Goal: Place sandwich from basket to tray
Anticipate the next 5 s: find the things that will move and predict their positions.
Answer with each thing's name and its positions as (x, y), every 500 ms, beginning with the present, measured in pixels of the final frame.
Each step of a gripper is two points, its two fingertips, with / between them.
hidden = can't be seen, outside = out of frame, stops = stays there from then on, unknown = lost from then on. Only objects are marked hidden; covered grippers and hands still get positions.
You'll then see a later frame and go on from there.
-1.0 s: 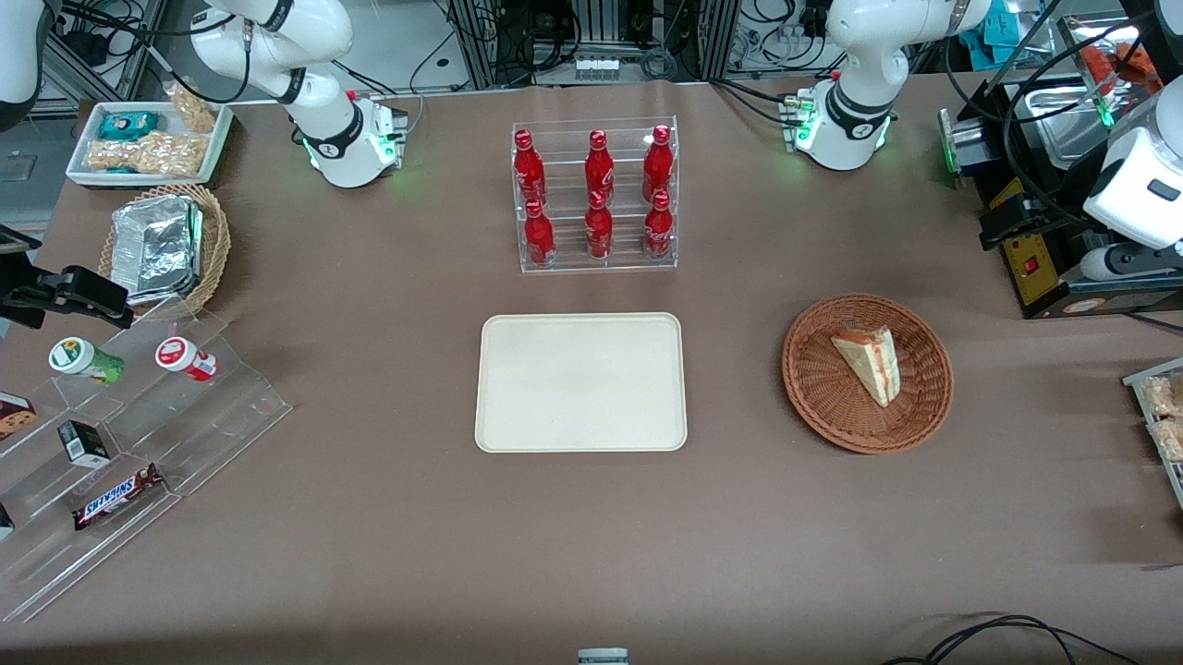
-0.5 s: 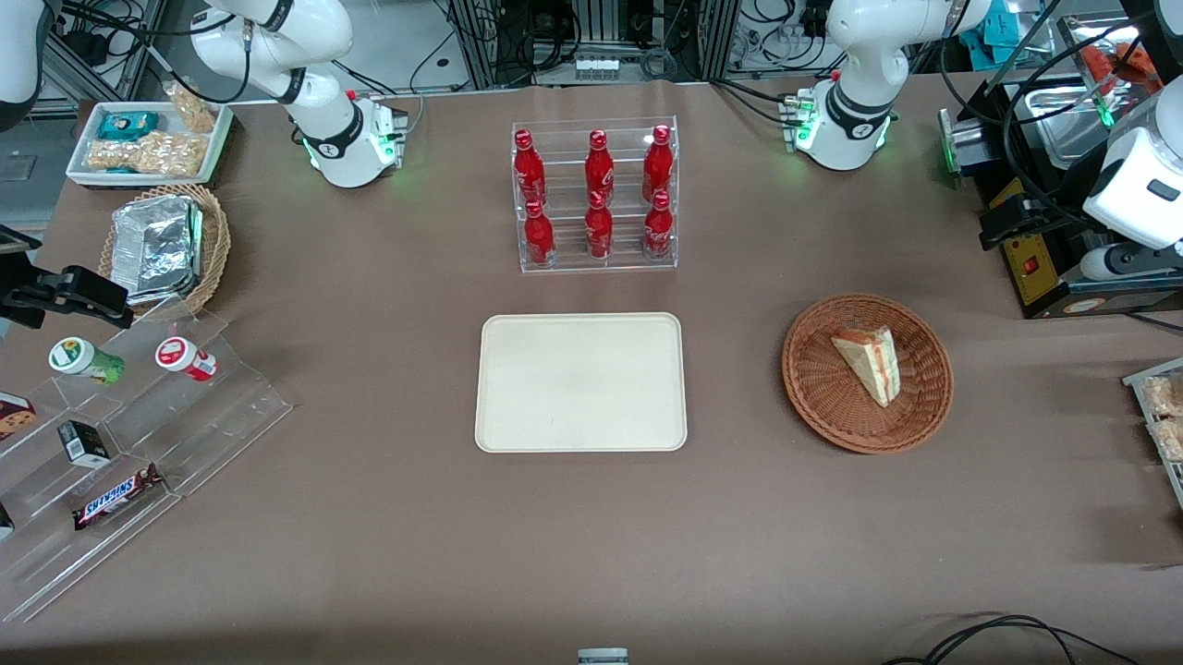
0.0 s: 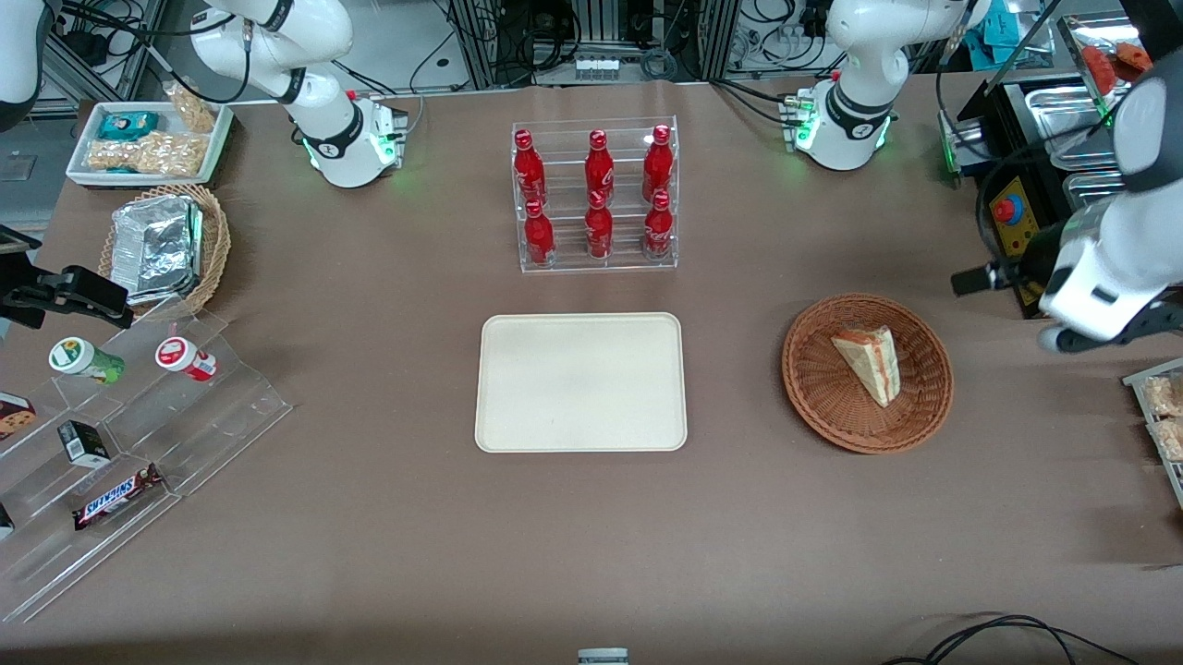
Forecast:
triangular sandwich: (869, 362) (869, 362) (869, 362) (869, 362) (869, 359) (826, 328) (661, 352) (623, 370) (597, 387) (588, 393) (588, 393)
gripper: (959, 281)/(1025, 265) (911, 352)/(963, 327) (873, 376)/(911, 347) (858, 370)/(894, 341) (861, 358)/(875, 346) (821, 309)/(829, 305) (661, 317)/(671, 316) (588, 359)/(596, 357) (576, 366)/(592, 363) (567, 378)/(615, 366) (585, 388)/(636, 368)

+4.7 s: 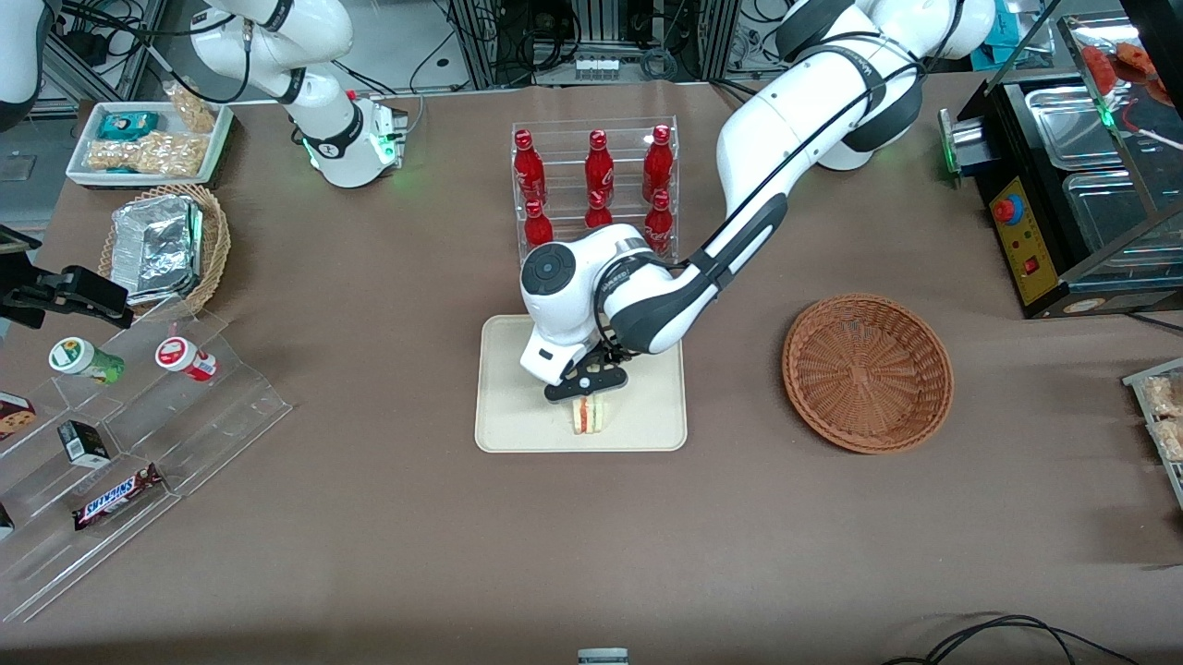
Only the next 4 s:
gripper: (566, 381)/(614, 369) (619, 383)/(674, 359) (828, 361)/(891, 339) (998, 347)/(1064, 326) (972, 296)/(1041, 277) (969, 250)/(1047, 237) (983, 227)/(1061, 212) (993, 228)/(1068, 212) (993, 241)/(1068, 226)

